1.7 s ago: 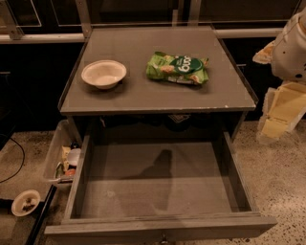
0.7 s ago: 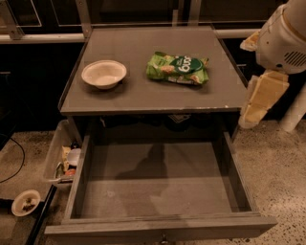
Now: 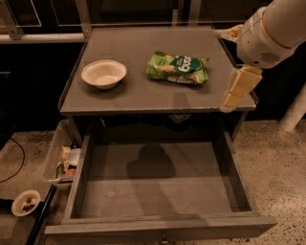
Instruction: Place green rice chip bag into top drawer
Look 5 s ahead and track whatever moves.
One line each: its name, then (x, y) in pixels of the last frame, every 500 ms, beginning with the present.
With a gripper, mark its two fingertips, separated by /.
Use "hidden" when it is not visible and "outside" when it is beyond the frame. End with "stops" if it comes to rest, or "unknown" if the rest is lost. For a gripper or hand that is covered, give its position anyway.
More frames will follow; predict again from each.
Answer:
robot gripper: (225, 110)/(221, 35) (220, 105)/(216, 37) (207, 101)/(208, 41) (192, 90)/(201, 36) (181, 87)/(194, 39) (176, 88)/(189, 44) (174, 89)/(188, 46) (173, 88)/(185, 50) (173, 81)/(180, 58) (175, 78)/(180, 60) (175, 76)/(180, 60)

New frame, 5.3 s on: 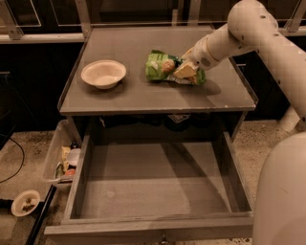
green rice chip bag: (175, 68) (179, 70) (190, 79) (202, 94) (215, 118) (213, 137) (212, 143) (201, 156) (189, 166) (181, 168) (177, 168)
robot gripper: (174, 75)/(179, 59) (178, 76)/(184, 60) (191, 83)/(195, 66) (203, 100)/(207, 81) (213, 124)/(218, 106) (211, 144)/(215, 125) (210, 150)/(214, 132) (199, 162)/(202, 145) (187, 172)/(191, 156) (180, 175)/(183, 159) (175, 176)/(179, 160)

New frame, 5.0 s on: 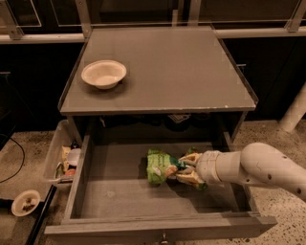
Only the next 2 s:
green rice chip bag: (177, 168) (177, 169) (178, 171) (179, 173) (180, 176)
robot gripper: (175, 176)/(179, 160) (176, 177)/(179, 161) (176, 178)/(180, 162) (181, 180)/(187, 138) (186, 181)/(195, 113)

